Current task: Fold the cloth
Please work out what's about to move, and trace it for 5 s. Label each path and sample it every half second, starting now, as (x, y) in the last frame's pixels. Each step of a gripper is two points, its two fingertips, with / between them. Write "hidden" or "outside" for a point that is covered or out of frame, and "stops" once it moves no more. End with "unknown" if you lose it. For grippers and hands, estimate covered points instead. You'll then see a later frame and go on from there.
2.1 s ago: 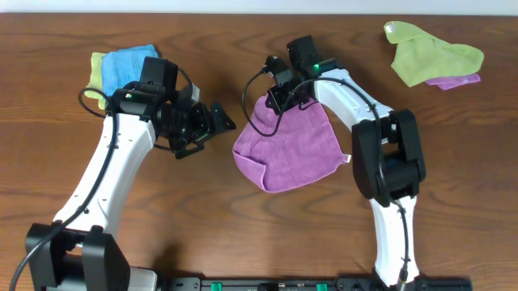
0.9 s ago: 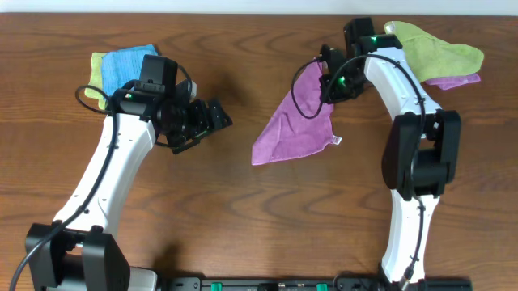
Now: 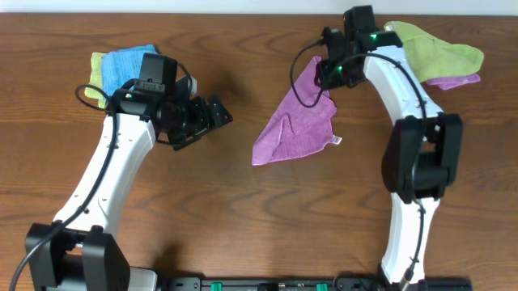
purple cloth with white tag: (299, 124) (299, 124) (296, 122) (275, 116) (270, 111) stops
robot's left gripper: (200, 136)/(230, 118) (200, 136)/(230, 118) (200, 136)/(230, 118) (200, 136)/(230, 118) (200, 135)/(230, 118) (199, 135)/(229, 118) (186, 145)/(215, 119) (209, 166)/(229, 138) (224, 157)/(241, 129) (231, 161)/(247, 132) (235, 161)/(250, 137)
robot's right gripper: (315, 84)/(328, 81) (317, 98)/(323, 97) (301, 81)/(301, 81) (246, 59)/(246, 59) (220, 69)/(230, 63) (237, 71)/(267, 60) (308, 85)/(343, 84) (334, 124)/(368, 127) (322, 123)/(349, 133) (310, 123)/(335, 136) (307, 124)/(333, 137)

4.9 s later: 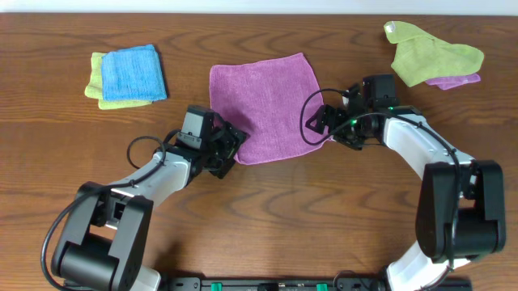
purple cloth with white tag: (270, 110) (270, 110) (268, 110) (268, 117) (273, 118) (279, 118) (285, 118) (283, 115) (285, 112) (286, 109) (287, 107)
robot's left gripper: (235, 161)/(249, 136) (236, 158)/(245, 142) (236, 155)/(241, 147) (235, 164)/(236, 163) (238, 186)/(239, 185) (241, 174)/(242, 174) (240, 139)/(241, 138) (241, 115)/(241, 115) (241, 109)/(242, 108) (240, 105)/(241, 105) (240, 110)/(241, 110)
robot's right gripper: (307, 124)/(333, 137) (307, 127)/(329, 138) (309, 138)/(312, 139) (313, 145)/(313, 145) (327, 170)/(327, 170) (334, 159)/(334, 159) (333, 126)/(333, 126) (328, 113)/(328, 113) (330, 98)/(330, 98) (325, 88)/(325, 88) (324, 92)/(324, 92)

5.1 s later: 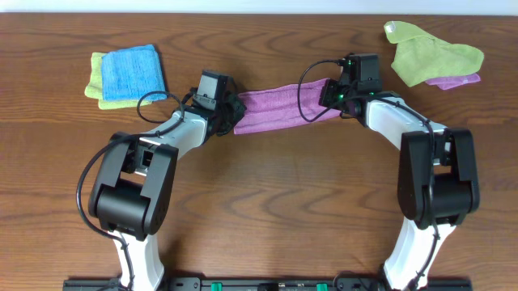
purple cloth with white tag: (287, 107) (285, 107) (282, 108) (282, 108) (282, 108) (282, 108) (280, 108) (279, 105) (272, 106) (260, 111) (248, 116)
robot's left gripper: (240, 110)/(241, 110) (231, 114)/(247, 97) (225, 105)/(236, 93) (243, 99)/(243, 99) (243, 111)/(243, 111) (241, 116)/(242, 115) (241, 116)/(241, 116) (241, 117)/(241, 116) (242, 117)/(242, 117) (240, 119)/(240, 119) (225, 99)/(225, 99)
robot's right gripper: (324, 92)/(324, 93) (313, 88)/(339, 95) (318, 83)/(349, 92) (324, 103)/(354, 116) (321, 102)/(348, 116) (319, 97)/(344, 113) (310, 99)/(324, 108) (316, 104)/(316, 104) (292, 93)/(292, 93) (267, 102)/(267, 102) (256, 108)/(256, 108)

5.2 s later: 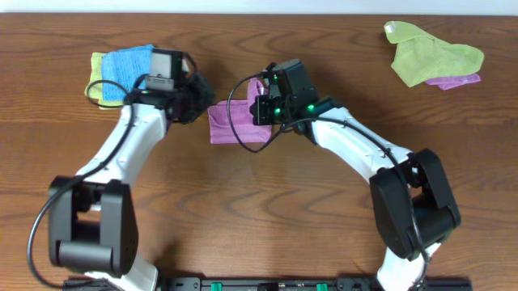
purple cloth with white tag: (244, 118) (233, 122) (231, 122) (227, 122) (221, 122) (215, 123) stops
robot's left gripper: (209, 97)/(210, 96) (189, 108)/(189, 108) (185, 121)/(186, 120) (184, 121)/(184, 120) (183, 121)/(184, 121) (174, 123)/(174, 123) (168, 123)/(169, 122) (153, 125)/(154, 124) (153, 123)/(155, 120) (169, 123)/(174, 115) (193, 127)/(202, 116)
robot's right gripper: (250, 110)/(250, 110) (234, 121)/(234, 121) (232, 118)/(232, 118) (224, 117)/(224, 117) (215, 124)/(215, 124) (206, 125)/(206, 125) (191, 132)/(210, 123) (186, 128)/(217, 114) (210, 120)/(241, 111) (282, 92)/(320, 88) (347, 151)/(391, 143)

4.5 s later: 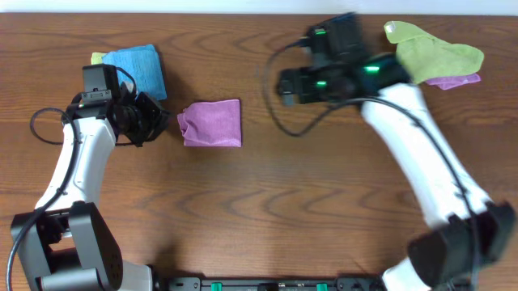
purple cloth with white tag: (211, 124) (211, 124) (211, 124) (211, 124) (211, 124) (211, 124) (214, 121) (220, 108) (177, 64) (156, 53) (139, 56)
robot's left gripper: (169, 123)/(174, 115) (193, 127)/(202, 116) (199, 147)/(209, 134) (193, 156)/(210, 128) (196, 149)/(213, 122) (196, 146)/(207, 127) (203, 130)/(204, 129) (211, 115)/(211, 114) (168, 57)/(168, 56) (143, 43)/(144, 43) (127, 60)/(127, 59)
robot's right gripper: (282, 92)/(320, 88) (347, 151)/(391, 143) (377, 161)/(424, 163) stops

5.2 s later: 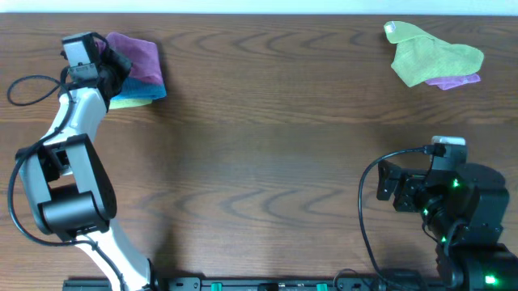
purple cloth with white tag: (131, 59) (125, 66) stops
robot's left gripper: (121, 63)/(121, 62) (108, 87)/(118, 68) (88, 87)/(107, 57) (92, 95)/(116, 63) (107, 137)/(139, 110) (110, 161)/(154, 153) (122, 197)/(165, 196) (124, 210)/(164, 204) stops
robot's right gripper: (380, 161)/(427, 164) (380, 161)/(427, 164) (380, 161)/(427, 164) (380, 161)/(427, 164) (380, 161)/(427, 164) (380, 161)/(427, 164) (380, 161)/(427, 165) (380, 161)/(427, 165) (380, 161)/(427, 165) (383, 166)/(432, 170) (366, 187)/(408, 189)

